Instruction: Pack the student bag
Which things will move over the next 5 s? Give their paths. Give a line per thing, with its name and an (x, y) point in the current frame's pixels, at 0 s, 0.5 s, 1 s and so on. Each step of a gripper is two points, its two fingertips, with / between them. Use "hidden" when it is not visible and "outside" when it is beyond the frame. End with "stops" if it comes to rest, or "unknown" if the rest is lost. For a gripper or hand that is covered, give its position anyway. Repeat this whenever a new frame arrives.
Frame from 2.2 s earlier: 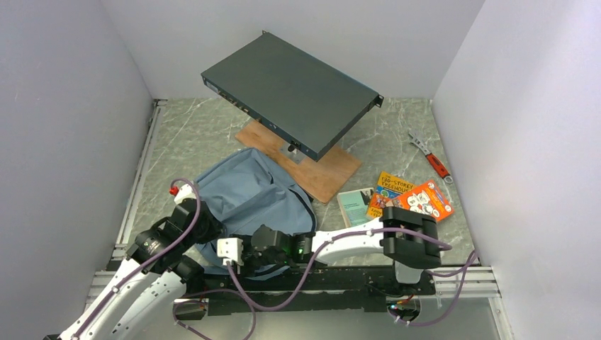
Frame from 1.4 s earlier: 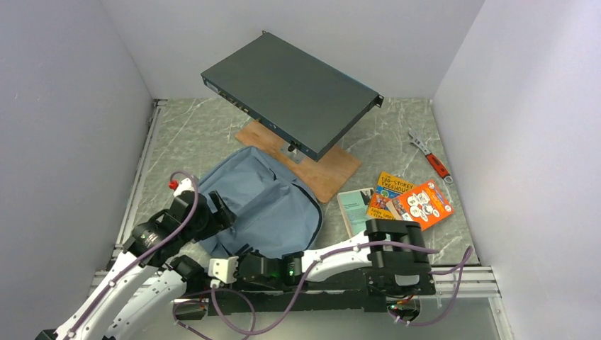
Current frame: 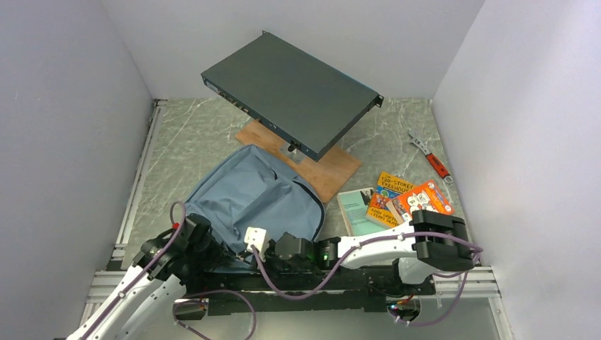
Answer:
blue backpack: (254, 205) (251, 203) (250, 203) (250, 203) (250, 203) (249, 202) (249, 202) (248, 201) (243, 197) stops
robot's left gripper: (234, 257)/(234, 257) (232, 243)/(232, 243) (230, 241)/(230, 241) (230, 240)/(230, 240) (230, 241)/(230, 241) (231, 241)/(231, 241) (230, 239)/(230, 239) (229, 232)/(229, 232) (218, 229)/(218, 229) (206, 230)/(211, 225) (236, 211)/(255, 221)
robot's right gripper: (249, 269)/(252, 258) (243, 268)/(243, 268) (249, 262)/(250, 257) (252, 252)/(252, 243) (250, 253)/(251, 242) (243, 252)/(244, 240) (244, 243)/(244, 243) (256, 241)/(256, 241) (276, 236)/(277, 235) (290, 235)/(290, 234) (285, 236)/(285, 236)

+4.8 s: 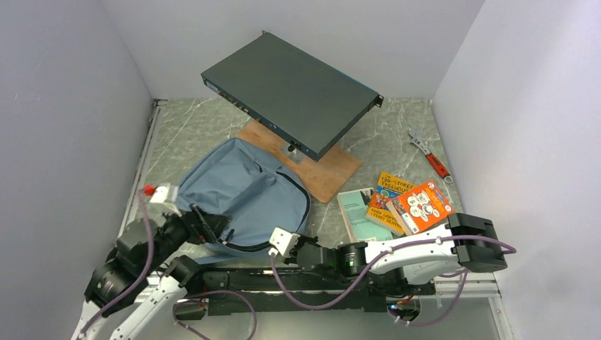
blue backpack: (242, 198) (242, 198) (243, 200) (245, 205) (246, 211) (243, 213) (233, 213) (235, 217) (238, 220) stops
robot's left gripper: (210, 214)/(231, 215) (261, 226)/(272, 240) (270, 234)/(277, 241) (276, 236)/(276, 236) (249, 216)/(249, 216) (233, 217)/(233, 217) (228, 219)/(228, 219) (251, 210)/(271, 225) (285, 215)/(304, 232) (285, 218)/(296, 226) (282, 219)/(297, 230)
robot's right gripper: (287, 236)/(287, 236) (285, 236)/(285, 236) (287, 235)/(287, 234) (289, 234)/(289, 234) (309, 218)/(309, 218) (312, 196)/(313, 196) (294, 188)/(294, 188) (302, 199)/(302, 199) (301, 206)/(301, 206) stops

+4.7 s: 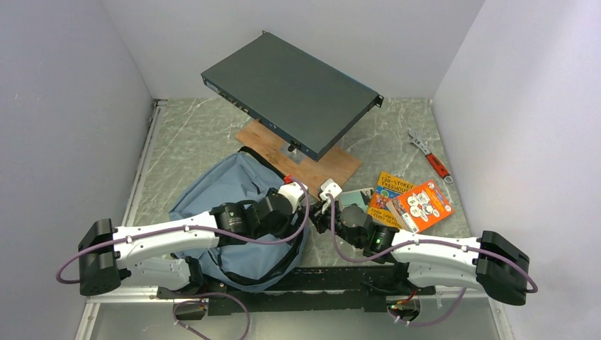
robot's left gripper: (281, 215)/(300, 230) (288, 225)/(288, 225) (283, 229)/(283, 229) (276, 226)/(276, 226) (270, 210)/(270, 210) (272, 207)/(272, 207) (272, 208)/(272, 208) (243, 197)/(264, 209) (240, 209)/(262, 227) (243, 210)/(243, 210) (240, 203)/(240, 203)
robot's right gripper: (303, 208)/(303, 208) (303, 209)/(303, 208) (297, 204)/(297, 204) (283, 198)/(283, 198) (294, 202)/(309, 194) (278, 221)/(291, 216) (261, 224)/(269, 223) (259, 221)/(259, 221) (246, 204)/(246, 204) (251, 201)/(253, 204) (291, 202)/(311, 200)

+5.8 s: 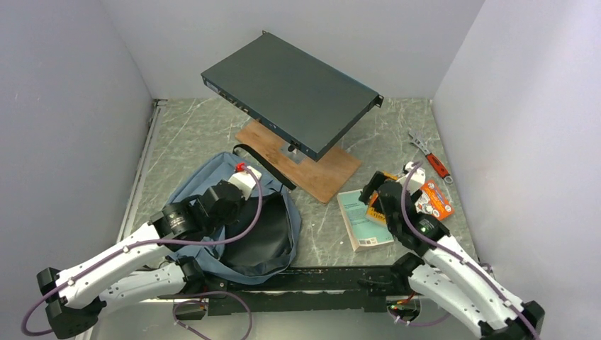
orange book: (421, 208) (421, 208) (421, 208) (421, 207) (422, 203) (417, 189) (418, 136) (365, 102) (287, 148) (282, 137) (280, 134)
robot's left gripper: (239, 199)/(239, 199) (237, 198)/(237, 198) (237, 197)/(237, 197) (238, 197)/(238, 197) (238, 197)/(238, 197) (238, 197)/(238, 197) (242, 199)/(243, 200) (241, 186)/(263, 206) (252, 160)/(263, 174) (248, 167)/(253, 169) (260, 156)/(263, 160)
robot's right gripper: (366, 187)/(392, 199) (419, 187)/(432, 210) (430, 209)/(432, 235) (426, 210)/(426, 225) (429, 212)/(429, 218) (427, 189)/(430, 195) (429, 134)/(435, 138) (387, 98)/(388, 98) (306, 130)/(304, 131) (303, 120)/(302, 121) (303, 116)/(301, 118)

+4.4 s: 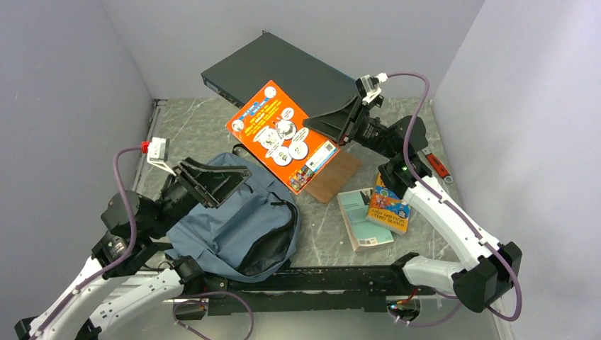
orange book: (283, 137) (281, 134) (278, 136) (270, 142) (256, 138) (256, 140) (279, 175) (313, 218) (329, 211) (333, 211) (304, 219)
robot's left gripper: (247, 167)/(252, 170) (259, 157)/(263, 161) (261, 148)/(261, 156) (262, 149)/(262, 150) (244, 142)/(245, 142) (246, 147)/(247, 147) (236, 184)/(249, 177) (240, 210)/(266, 214) (255, 229)/(278, 245) (253, 230)/(261, 236) (238, 200)/(238, 200)
robot's right gripper: (303, 121)/(302, 122) (303, 116)/(301, 118) (300, 120)/(298, 122) (293, 130)/(293, 130) (285, 165)/(285, 167) (278, 168)/(275, 168) (300, 197)/(301, 196) (330, 234)/(333, 232) (351, 226)/(355, 224) (350, 226)/(354, 225) (319, 238)/(321, 239)

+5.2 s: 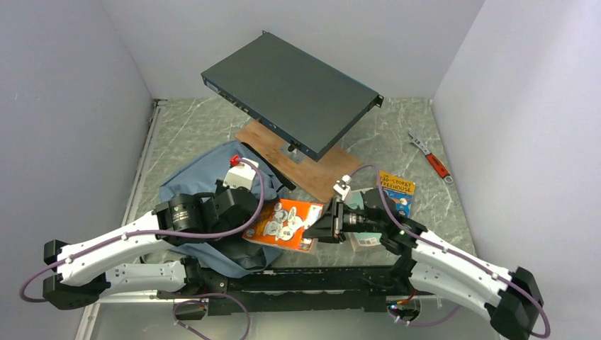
blue backpack: (226, 209) (230, 205) (232, 206) (238, 211) (245, 218) (252, 223) (258, 223) stops
orange book: (284, 224) (280, 215) (270, 218) hidden hidden hidden (240, 220) stops
robot's left gripper: (238, 197)/(238, 197) (240, 197)/(240, 197) (244, 200)/(244, 200) (272, 206)/(272, 206) (274, 207)/(274, 207) (274, 212)/(274, 212) (261, 209)/(261, 209) (266, 206)/(266, 206) (270, 209)/(270, 209) (256, 201)/(256, 201) (260, 203)/(260, 203)
robot's right gripper: (303, 235)/(305, 237) (296, 225)/(297, 228) (284, 227)/(286, 229) (273, 219)/(276, 221) (256, 229)/(258, 230) (251, 226)/(258, 230) (267, 226)/(271, 228) (266, 231)/(268, 231) (255, 223)/(262, 224) (269, 225)/(287, 226) (288, 225)/(306, 221)

